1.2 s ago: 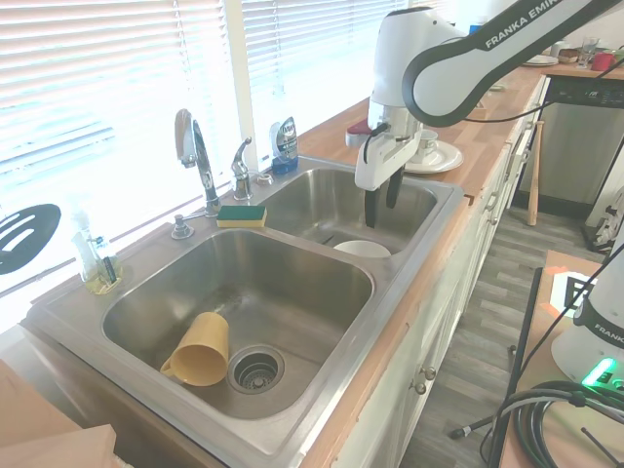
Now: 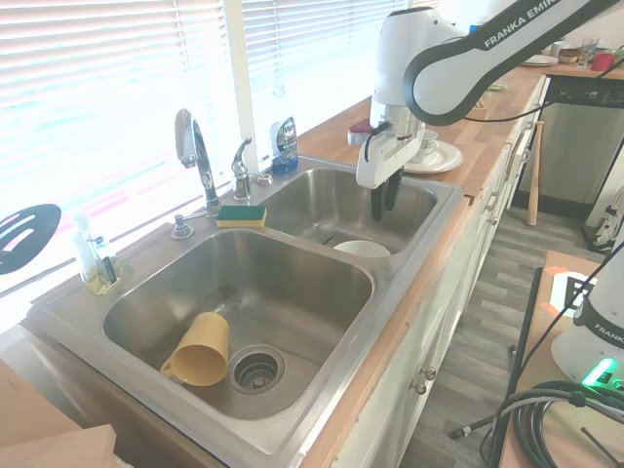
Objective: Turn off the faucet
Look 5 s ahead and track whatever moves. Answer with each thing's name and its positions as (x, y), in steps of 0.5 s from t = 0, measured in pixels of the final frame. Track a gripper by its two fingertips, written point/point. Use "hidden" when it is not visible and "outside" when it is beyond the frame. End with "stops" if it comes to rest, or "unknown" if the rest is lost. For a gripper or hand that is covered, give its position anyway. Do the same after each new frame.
robot gripper: (376, 219)/(389, 210) (347, 204)/(354, 199) (311, 187)/(314, 185) (271, 157)/(274, 156) (244, 132)/(247, 131) (246, 139)/(249, 138) (251, 151)/(253, 149) (256, 157)/(259, 155) (267, 156)/(270, 154) (303, 170)/(306, 168) (337, 192)/(340, 190)

